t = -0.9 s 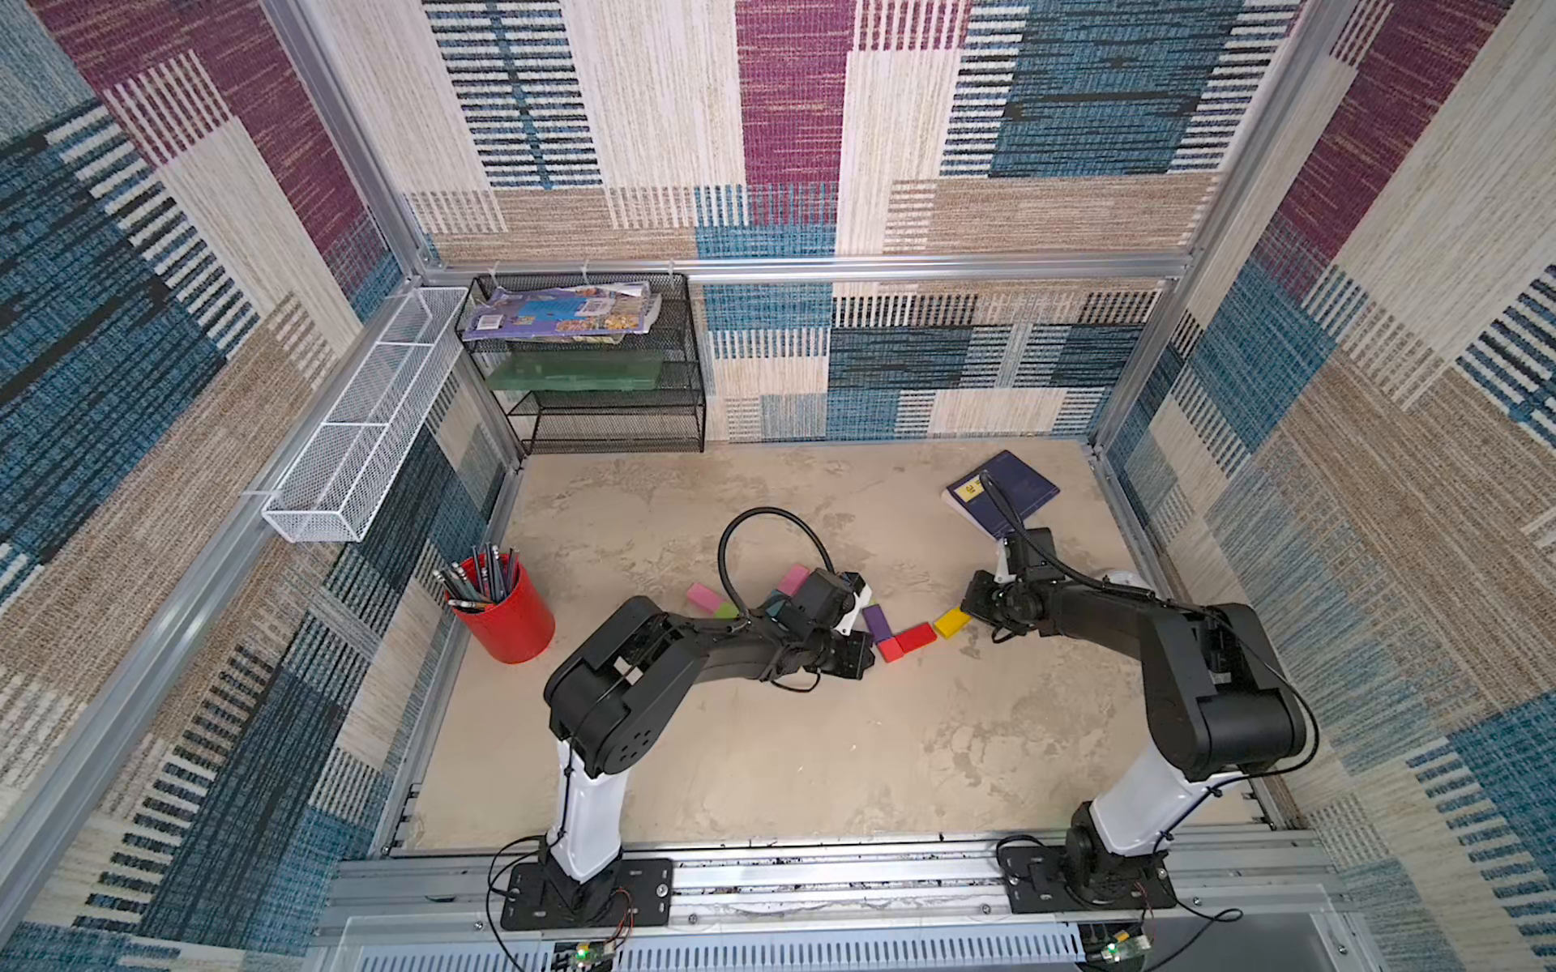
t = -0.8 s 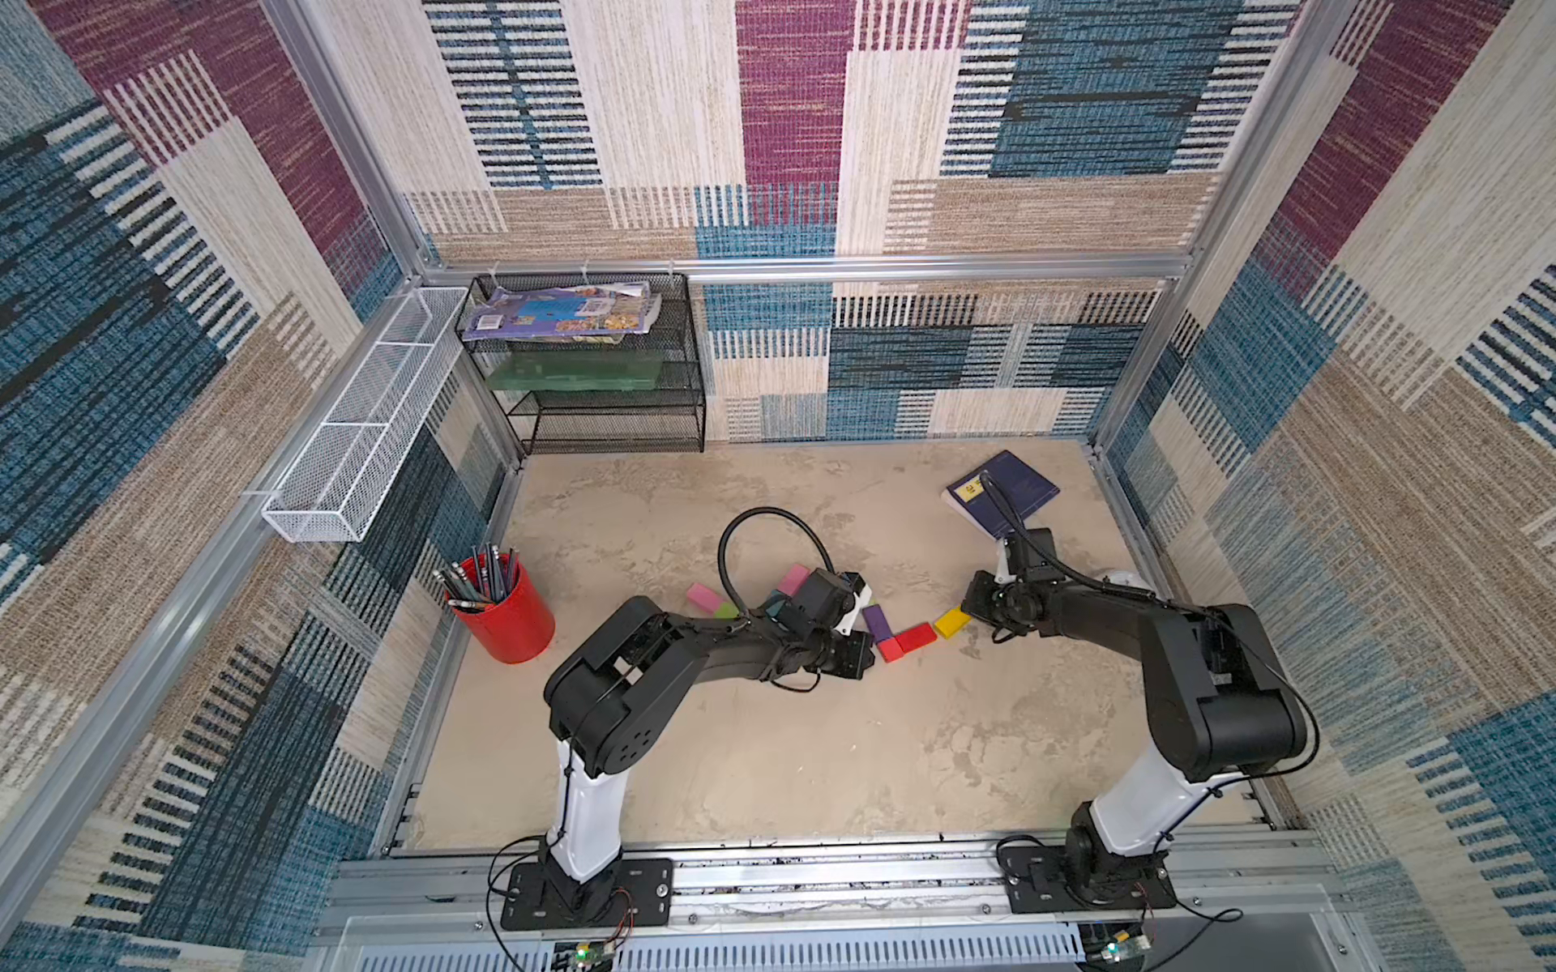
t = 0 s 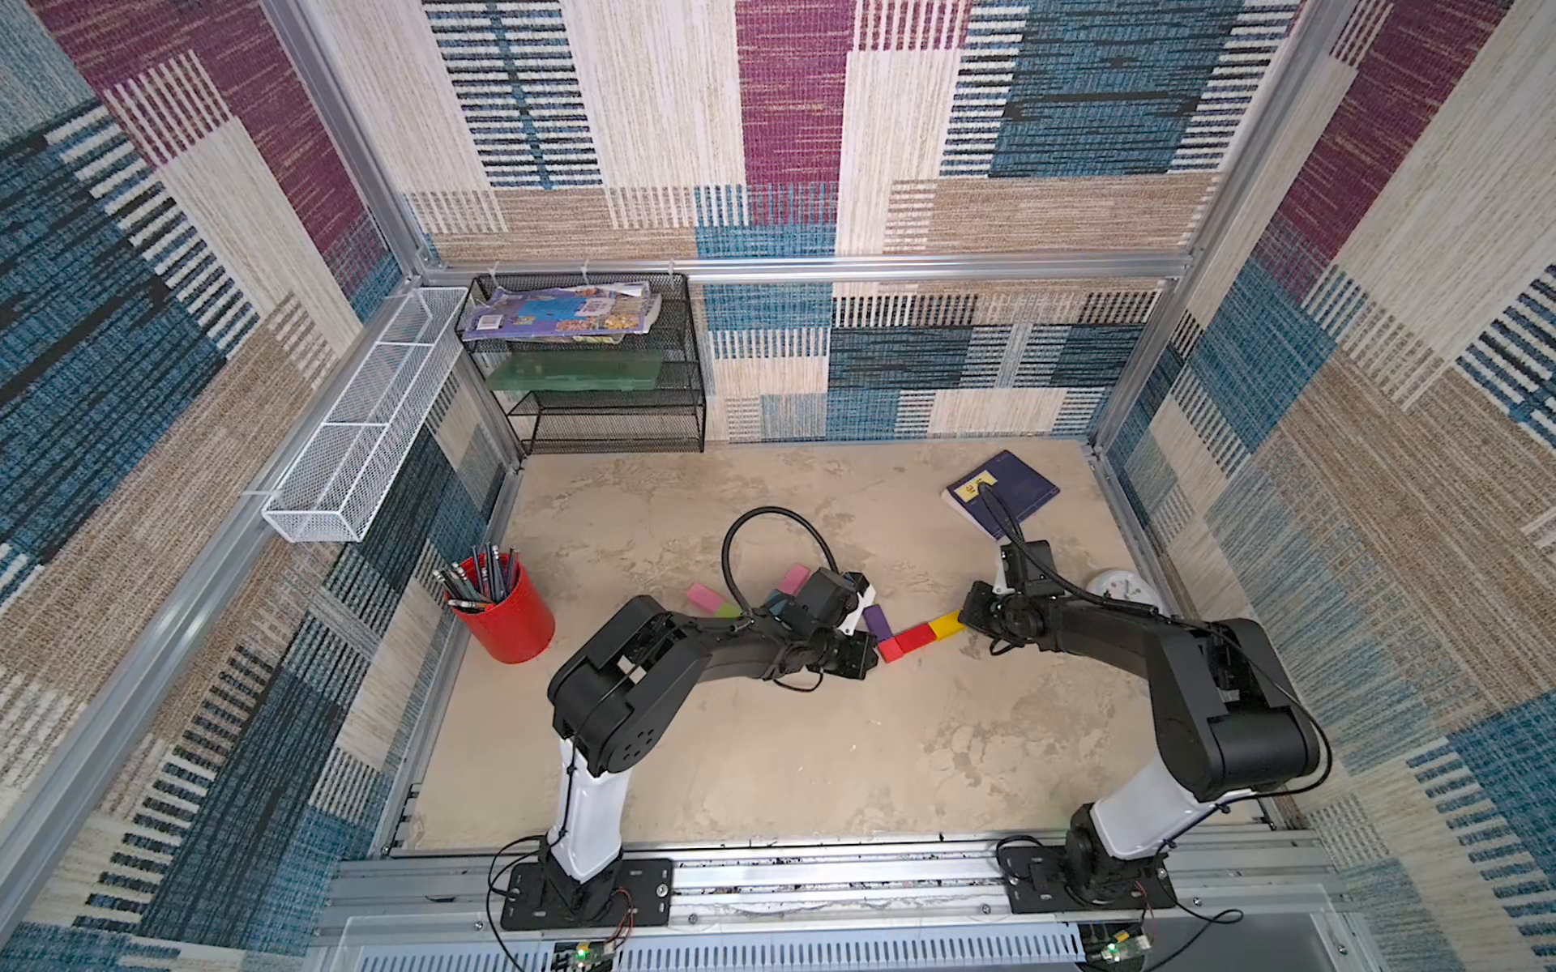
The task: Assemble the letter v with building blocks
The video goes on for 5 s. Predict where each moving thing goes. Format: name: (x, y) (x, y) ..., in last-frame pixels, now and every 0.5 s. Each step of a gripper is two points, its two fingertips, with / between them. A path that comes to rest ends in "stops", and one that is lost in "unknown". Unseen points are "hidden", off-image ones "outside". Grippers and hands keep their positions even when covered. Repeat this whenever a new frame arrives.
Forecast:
robot's left gripper: (876, 662)/(877, 662) (878, 663)/(878, 663) (879, 662)/(880, 663) (880, 661)/(881, 661) (861, 659)/(861, 659) (841, 641)/(842, 641) (835, 640)/(836, 641) (833, 642)/(834, 642) (789, 614)/(845, 628) (588, 620)/(657, 605) (568, 627)/(630, 614)
robot's right gripper: (967, 614)/(968, 614) (978, 625)/(981, 626) (950, 649)/(952, 650) (944, 642)/(946, 643) (931, 663)/(934, 665) (908, 678)/(910, 679) (897, 665)/(899, 667) (895, 661)/(897, 662) (905, 592)/(956, 611) (1062, 588)/(1115, 627) (1035, 583)/(1094, 607)

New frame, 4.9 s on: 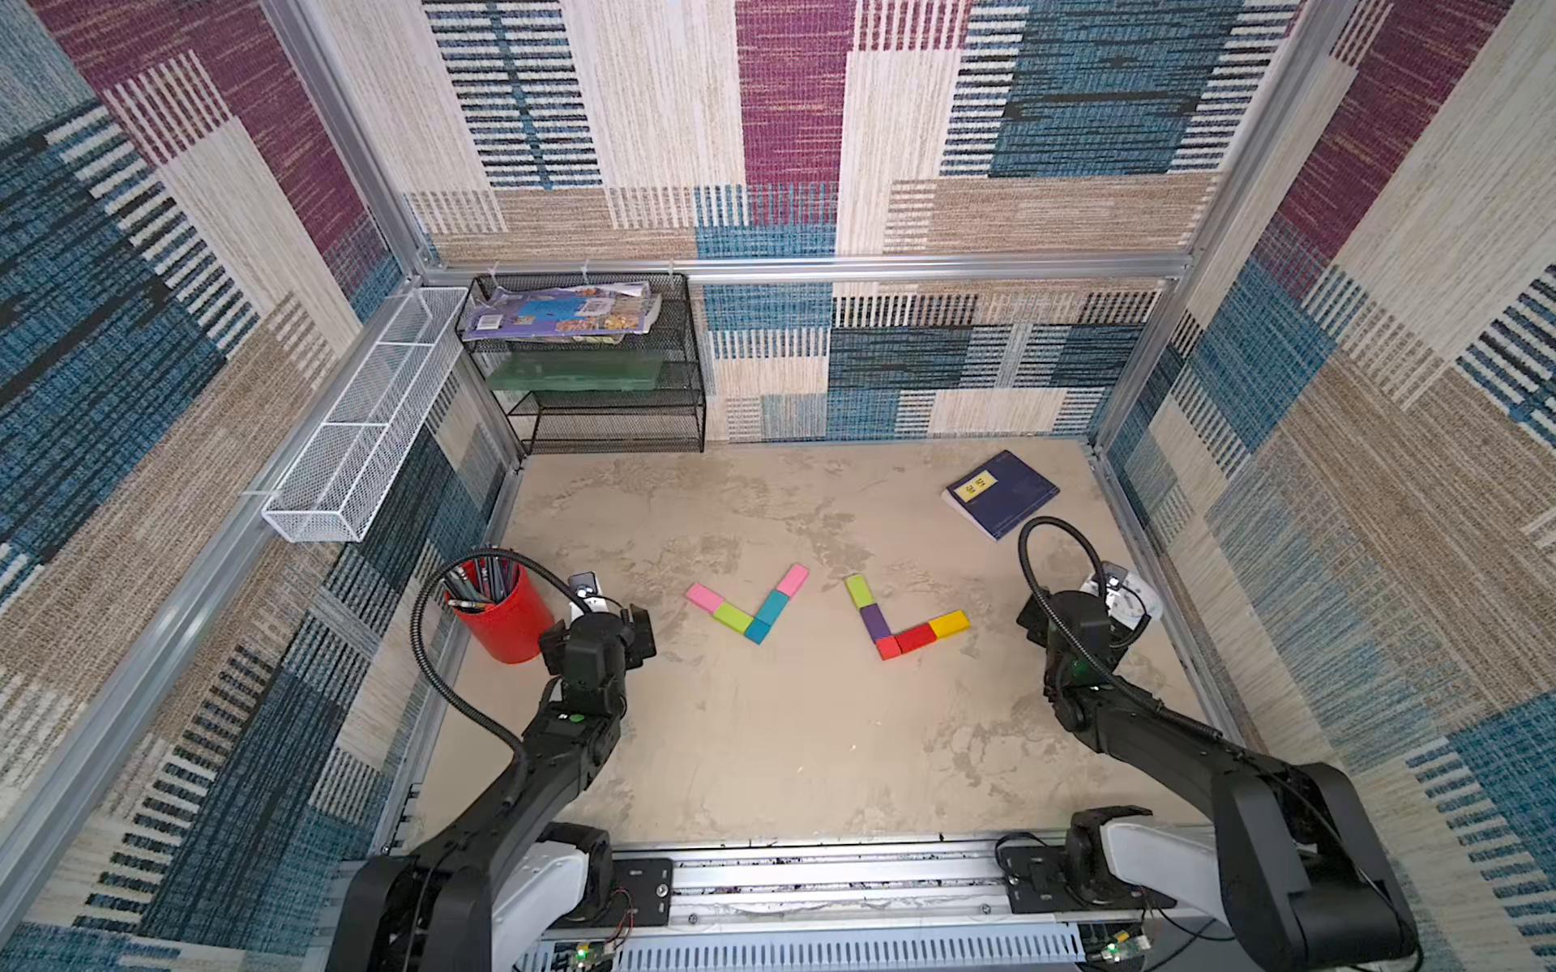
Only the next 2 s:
robot's left gripper: (565, 624)/(629, 609) (584, 613)/(641, 605) (563, 598)/(625, 587) (590, 578)/(649, 575) (594, 583)/(651, 581)
robot's right gripper: (1043, 590)/(1103, 616) (1030, 561)/(1087, 580) (1042, 560)/(1100, 580) (1034, 550)/(1091, 566) (1010, 560)/(1068, 566)

